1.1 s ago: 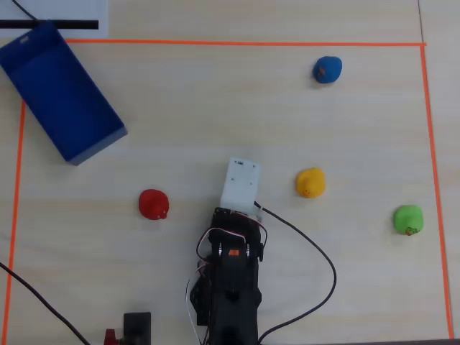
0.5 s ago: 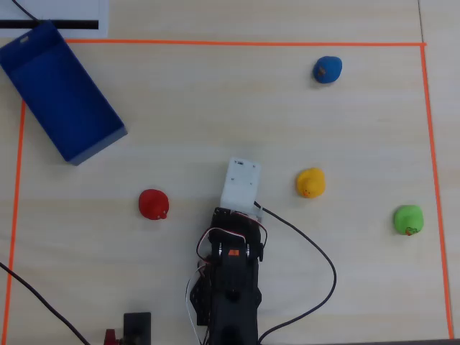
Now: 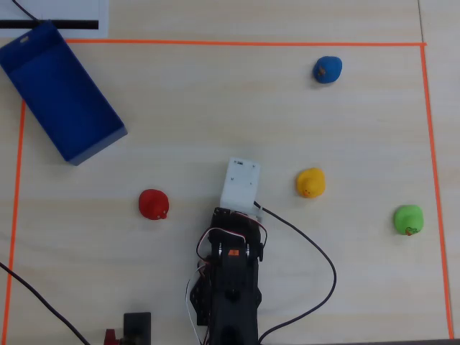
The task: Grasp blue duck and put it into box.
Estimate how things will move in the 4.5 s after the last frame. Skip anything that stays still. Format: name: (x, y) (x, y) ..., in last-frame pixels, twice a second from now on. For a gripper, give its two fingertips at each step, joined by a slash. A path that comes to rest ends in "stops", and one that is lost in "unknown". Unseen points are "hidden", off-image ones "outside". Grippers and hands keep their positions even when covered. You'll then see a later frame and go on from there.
blue duck: (328, 70) hidden hidden hidden hidden (295, 35) hidden hidden (88, 134) (90, 134)
gripper: (233, 216)/(233, 216) (263, 156)/(263, 156) (328, 59)/(305, 49) (341, 50)/(318, 41) (347, 61)/(342, 58) (250, 43)/(247, 39) (75, 111)/(71, 109) (59, 102)/(32, 94) (120, 80)/(120, 80) (208, 165)/(208, 165)

